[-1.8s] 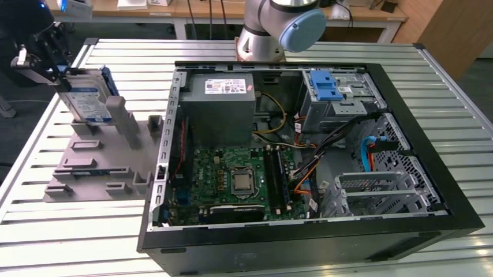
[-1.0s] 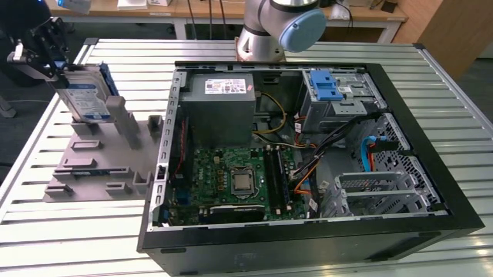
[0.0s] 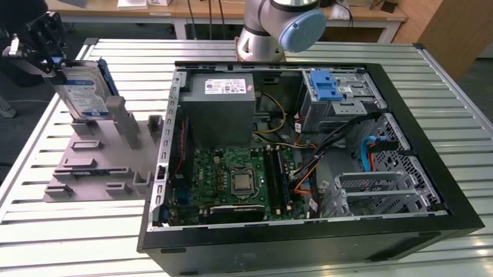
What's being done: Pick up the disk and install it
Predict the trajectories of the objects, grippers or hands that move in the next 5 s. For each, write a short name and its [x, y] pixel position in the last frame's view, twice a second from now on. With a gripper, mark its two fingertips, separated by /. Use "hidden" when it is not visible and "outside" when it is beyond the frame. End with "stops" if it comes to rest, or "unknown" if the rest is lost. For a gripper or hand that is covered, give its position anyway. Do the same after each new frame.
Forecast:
hard disk in blue caddy: [89, 91] [88, 89] [86, 87] [85, 86] [84, 84] [83, 82] [82, 81] stops
gripper: [68, 76]/[62, 85] [66, 74]/[61, 83] [65, 72]/[60, 81] [64, 70]/[58, 79] [63, 68]/[57, 77] [62, 66]/[56, 76] [61, 65]/[55, 74] stops

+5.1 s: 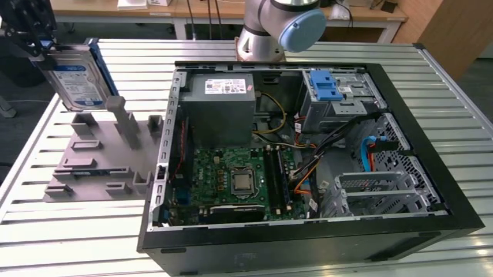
hard disk in blue caddy: [80, 78] [79, 77] [78, 75] [77, 73] [76, 71] [74, 69] [73, 67] [72, 65] [71, 64] [70, 62] [68, 60]
gripper: [58, 61]/[52, 71] [57, 59]/[51, 68] [56, 57]/[50, 66] [54, 55]/[48, 65] [53, 53]/[47, 63] [52, 51]/[46, 61] [51, 49]/[44, 58] [49, 47]/[43, 56] [48, 45]/[42, 54] [47, 44]/[40, 53] [46, 41]/[39, 51]

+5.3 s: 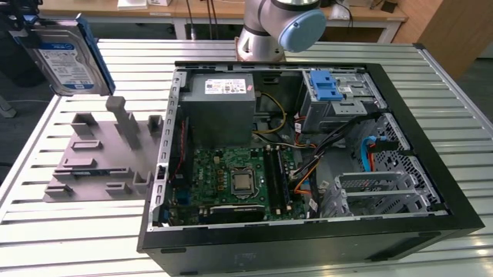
hard disk in blue caddy: [68, 59] [67, 57] [65, 55] [64, 54] [63, 52] [62, 50] [61, 48] [60, 46] [58, 44] stops
gripper: [45, 40]/[38, 49] [44, 38]/[37, 47] [43, 36]/[35, 45] [41, 34]/[34, 43] [40, 32]/[33, 41] [39, 30]/[31, 39] [37, 28]/[30, 36] [36, 25]/[28, 34] [34, 23]/[27, 32] [33, 21]/[25, 29] [32, 18]/[23, 27]

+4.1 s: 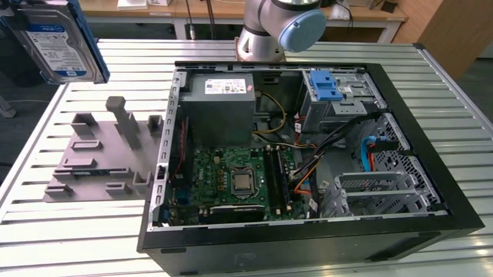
hard disk in blue caddy: [58, 44] [57, 42] [56, 41] [55, 39] [54, 37] [52, 36] [51, 34] [50, 31] [48, 29] [47, 27] [46, 24]
gripper: [34, 22]/[26, 31] [33, 20]/[25, 29] [31, 18]/[23, 27] [30, 16]/[22, 25] [29, 14]/[20, 23] [27, 12]/[19, 21] [26, 10]/[18, 18] [25, 7]/[16, 16] [23, 4]/[14, 13] [21, 1]/[12, 9] outside/[9, 6]

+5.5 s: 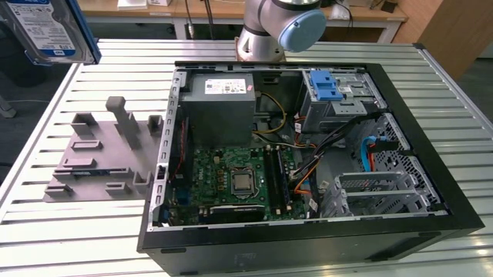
gripper: outside/[7, 3] outside outside outside outside outside outside outside outside outside outside

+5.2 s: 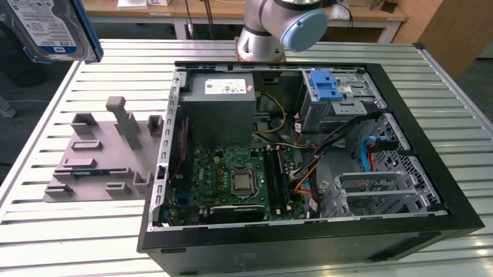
hard disk in blue caddy: [45, 19] [47, 20] [52, 20] [58, 21] [68, 22] [79, 23] [89, 23] [100, 24] [113, 24] [125, 25] [132, 28]
gripper: outside outside outside outside outside outside outside/[54, 0] outside/[67, 1] outside/[81, 1] outside/[94, 2] outside/[102, 5]

